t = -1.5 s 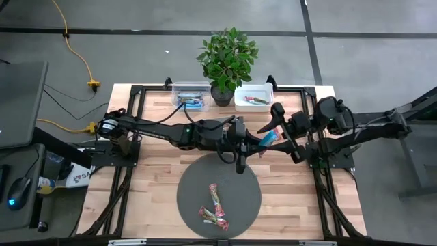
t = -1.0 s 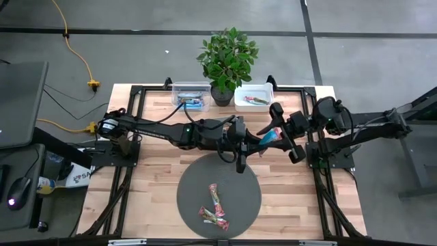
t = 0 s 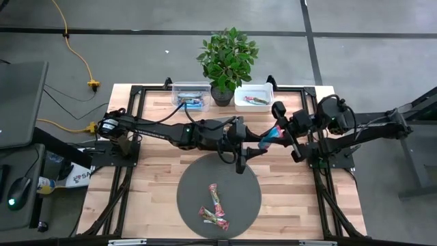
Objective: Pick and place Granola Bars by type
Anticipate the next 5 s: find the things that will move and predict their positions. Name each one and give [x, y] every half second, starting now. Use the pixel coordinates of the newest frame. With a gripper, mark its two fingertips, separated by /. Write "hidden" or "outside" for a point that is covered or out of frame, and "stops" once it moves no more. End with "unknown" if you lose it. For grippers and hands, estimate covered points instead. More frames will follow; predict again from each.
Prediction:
blue and pink granola bar: [270, 138] [271, 132] [272, 125] [271, 120] [266, 100] [264, 95] [263, 95] [262, 96] [262, 97] [257, 98] [254, 97]
robot's left gripper: [267, 140]/[268, 150] [251, 131]/[257, 145] [207, 131]/[214, 141] [177, 130]/[182, 135] [172, 128]/[175, 132] [169, 128]/[172, 133] [161, 124]/[161, 128] stops
robot's right gripper: [263, 140]/[262, 137] [264, 128]/[264, 126] [262, 124]/[262, 122] [262, 122]/[262, 120] [257, 102]/[258, 100] [254, 90]/[255, 88] [255, 84]/[256, 83] [254, 87]/[254, 86] [256, 91]/[257, 90] [257, 91]/[258, 88] [264, 90]/[267, 85]

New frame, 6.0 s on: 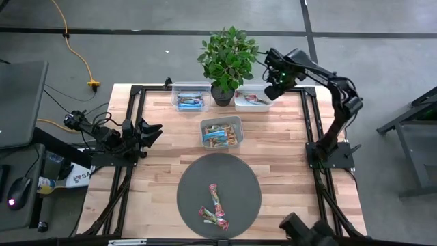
robot's left gripper: [163, 127]/[163, 132] [164, 128]/[164, 134] [165, 133]/[165, 138] [166, 129]/[165, 134] [177, 136]/[177, 139] stops
robot's right gripper: [281, 94]/[286, 91] [291, 100]/[296, 97] [283, 113]/[288, 110] [273, 136]/[276, 131] [256, 160]/[258, 154] [235, 182]/[238, 177] [225, 178]/[229, 175] [220, 190]/[225, 186] [214, 200]/[220, 194] [210, 200]/[220, 192] [210, 200]/[219, 193]

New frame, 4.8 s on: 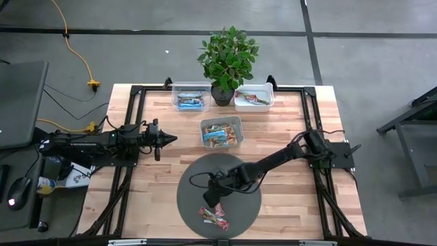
robot's right gripper: [210, 197]/[219, 190] [209, 202]/[218, 195] [212, 200]/[217, 195] [209, 195]/[212, 192] [204, 193]/[205, 191] [205, 204]/[207, 200] [199, 200]/[204, 192] [202, 199]/[206, 188] [207, 198]/[212, 187] [207, 200]/[211, 189] [209, 199]/[211, 193]

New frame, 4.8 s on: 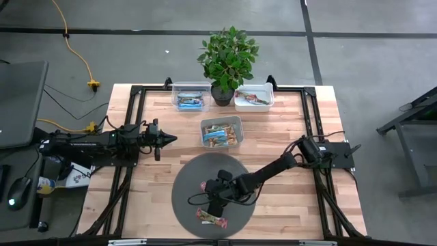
pink granola bar: [212, 195] [211, 197] [198, 185] [207, 141] hidden hidden hidden hidden hidden hidden hidden
robot's right gripper: [209, 199]/[211, 191] [208, 199]/[209, 196] [196, 193]/[196, 191] [194, 151]/[195, 148] [238, 125]/[239, 123] [249, 121]/[249, 119] [249, 108]/[249, 106] [256, 99]/[255, 97] [249, 101]/[248, 99] [253, 101]/[253, 99] [255, 102]/[255, 100]

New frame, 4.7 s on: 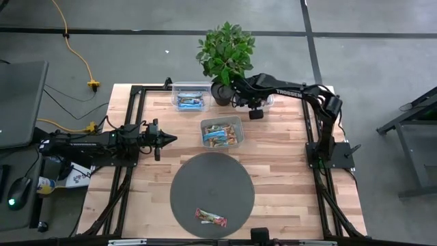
robot's right gripper: [253, 103]/[253, 101] [259, 99]/[259, 97] [265, 97]/[265, 93] [266, 101]/[266, 96] [267, 120]/[269, 115] [268, 133]/[271, 128] [269, 160]/[271, 155] [260, 200]/[259, 193] [234, 212]/[233, 205] [222, 233]/[220, 224] [211, 227]/[210, 213]

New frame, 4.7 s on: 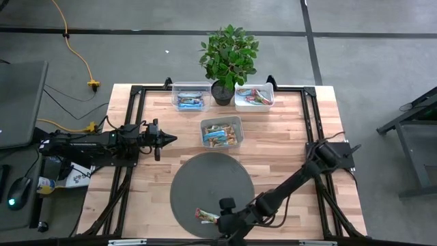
pink and green granola bar: [211, 218] [211, 218] [211, 218] [211, 218] [210, 219] [210, 220] [213, 191] [218, 154] [223, 118] [259, 92] [279, 92]
robot's right gripper: [219, 237]/[217, 226] [211, 225]/[210, 212] [210, 225]/[209, 211] [211, 227]/[210, 214] [213, 225]/[213, 214] [213, 224]/[212, 218] [207, 217]/[207, 213] [202, 188]/[203, 183] [223, 125]/[225, 121] [259, 101]/[261, 97] [285, 98]/[288, 95]

